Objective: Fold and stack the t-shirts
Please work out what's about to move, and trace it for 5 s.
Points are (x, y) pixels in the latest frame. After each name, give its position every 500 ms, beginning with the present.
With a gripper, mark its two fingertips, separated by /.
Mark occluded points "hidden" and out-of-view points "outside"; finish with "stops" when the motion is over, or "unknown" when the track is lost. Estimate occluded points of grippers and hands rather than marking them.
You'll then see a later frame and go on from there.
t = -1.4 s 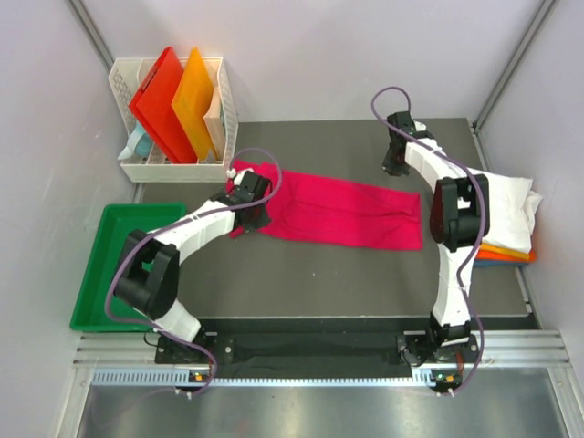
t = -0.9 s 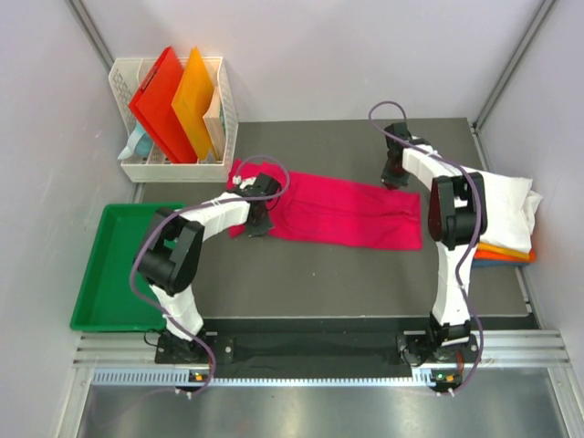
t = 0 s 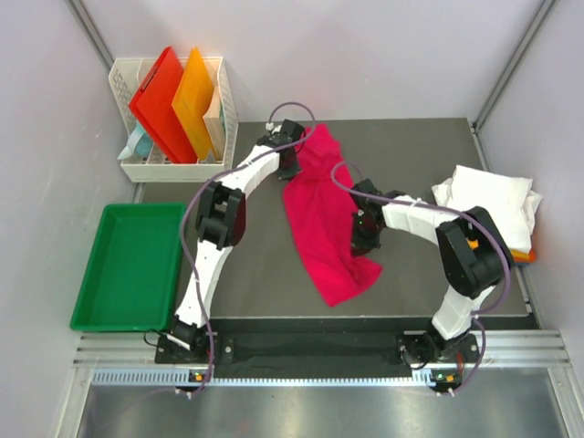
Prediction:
robot's left gripper: (290, 179)/(290, 179) (300, 174)/(300, 174) (266, 169)/(278, 165) (284, 236)/(290, 235) (290, 248)/(294, 247) (293, 253)/(296, 252) (283, 246)/(292, 244) (283, 244)/(289, 243) (282, 252)/(288, 251) (283, 258)/(288, 257) (280, 264)/(286, 263)
robot's right gripper: (355, 255)/(355, 255) (336, 274)/(336, 274) (352, 175)/(367, 178) (337, 175)/(341, 176) (335, 182)/(338, 183) (340, 176)/(344, 177) (336, 162)/(350, 165) (344, 244)/(353, 243) (345, 278)/(355, 277) (339, 286)/(349, 285) (342, 287)/(342, 287)

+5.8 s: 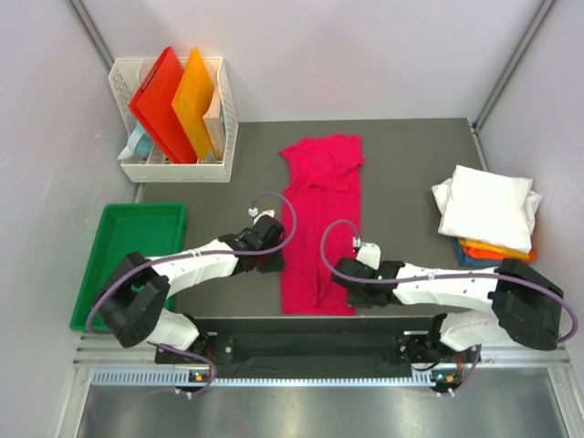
robot's left gripper: (281, 267)/(285, 267) (285, 259)/(291, 258) (282, 257)/(288, 256) (283, 257)/(288, 256) (283, 260)/(288, 259) (284, 262)/(289, 261) (285, 263)/(290, 262) (284, 263)/(289, 262) (297, 273)/(304, 273) (306, 280)/(316, 280) (308, 294)/(318, 295)
robot's right gripper: (353, 299)/(354, 299) (329, 270)/(340, 269) (317, 277)/(326, 275) (325, 292)/(333, 290) (326, 294)/(326, 294) (330, 297)/(330, 297) (318, 292)/(318, 292) (315, 287)/(328, 282) (324, 266)/(336, 263) (326, 265)/(338, 262) (330, 265)/(341, 262)

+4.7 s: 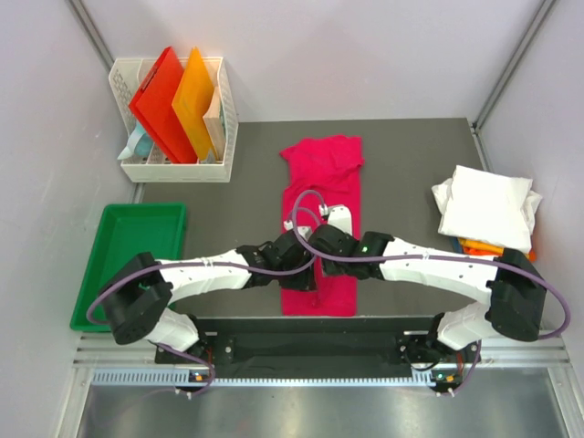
robot's left gripper: (306, 287)/(316, 289) (310, 296)/(317, 297) (314, 296)/(314, 296) (306, 296)/(319, 299) (311, 305)/(313, 305) (303, 294)/(303, 294) (298, 292)/(298, 292) (306, 294)/(306, 294) (319, 299)/(319, 299) (318, 306)/(334, 313) (295, 265)/(325, 273)
robot's right gripper: (327, 263)/(339, 261) (330, 266)/(341, 263) (328, 265)/(340, 263) (328, 265)/(339, 263) (331, 266)/(342, 264) (328, 265)/(339, 262) (333, 281)/(333, 281) (326, 290)/(326, 290) (336, 262)/(342, 261) (346, 256)/(352, 255) (347, 253)/(350, 253)

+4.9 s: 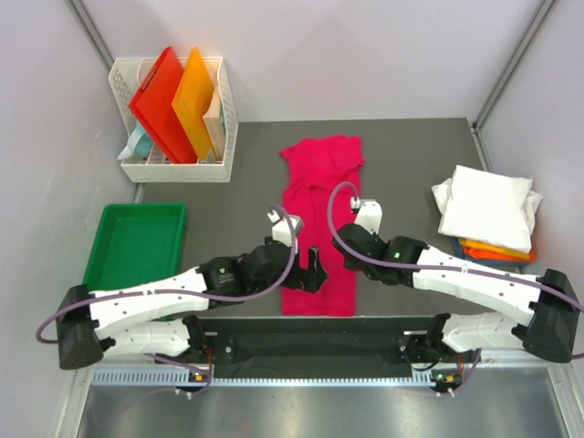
red t-shirt: (321, 224) (321, 224) (321, 224) (321, 224) (321, 224) (321, 224) (321, 224) (322, 226) (324, 220) (325, 206) (325, 196)
robot's left gripper: (297, 267)/(326, 275) (279, 269)/(296, 269) (266, 289)/(296, 291) (267, 306)/(289, 307) (279, 304)/(291, 305) (286, 307)/(286, 307) (286, 307)/(286, 307) (286, 307)/(286, 307) (291, 286)/(291, 286) (291, 264)/(291, 264) (289, 214)/(289, 214)
robot's right gripper: (347, 253)/(351, 253) (332, 273)/(332, 273) (347, 284)/(360, 284) (355, 288)/(369, 287) (357, 288)/(370, 288) (358, 293)/(372, 292) (347, 299)/(360, 298) (349, 301)/(349, 301) (355, 289)/(355, 289) (360, 261)/(360, 261) (360, 211)/(360, 211)

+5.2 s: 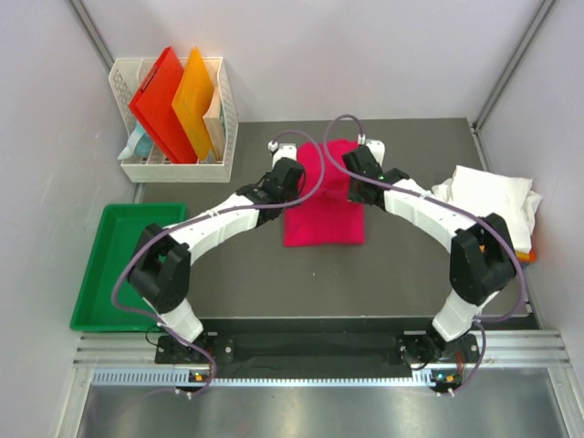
red t-shirt: (325, 193) (325, 193) (325, 193) (325, 193) (325, 193) (325, 193) (325, 193) (325, 193) (325, 203) (324, 233) (326, 243)
robot's left gripper: (290, 195)/(290, 195) (295, 196)/(295, 196) (287, 184)/(305, 183) (304, 215)/(304, 215) (306, 220)/(306, 220) (297, 222)/(306, 222) (280, 226)/(304, 224) (278, 238)/(300, 235) (291, 240)/(291, 240) (289, 276)/(289, 276) (278, 292)/(278, 292)
robot's right gripper: (358, 194)/(358, 194) (356, 197)/(356, 197) (351, 188)/(352, 188) (345, 215)/(345, 215) (336, 185)/(336, 185) (344, 179)/(349, 180) (352, 217)/(368, 219) (353, 238)/(367, 239) (357, 239)/(357, 239) (347, 278)/(347, 278) (360, 304)/(360, 304)

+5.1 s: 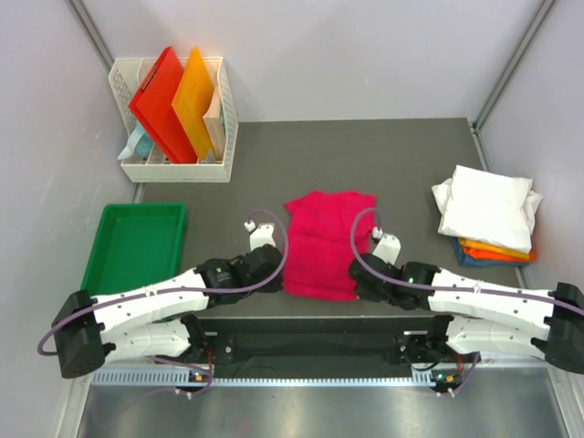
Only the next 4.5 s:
red t-shirt: (327, 244) (331, 226) (331, 220) (331, 214) (332, 210) stops
robot's left gripper: (282, 278)/(282, 278) (289, 234)/(289, 234) (298, 193)/(298, 193) (299, 183)/(299, 183) (282, 174)/(311, 173) (314, 216)/(314, 216) (313, 227)/(313, 227) (294, 222)/(323, 224) (273, 218)/(304, 219) (278, 234)/(308, 237)
robot's right gripper: (358, 286)/(358, 286) (373, 238)/(373, 238) (375, 209)/(375, 209) (371, 196)/(371, 196) (359, 181)/(374, 184) (342, 211)/(342, 211) (342, 217)/(342, 217) (352, 190)/(359, 190) (407, 184)/(444, 193) (423, 209)/(455, 219)

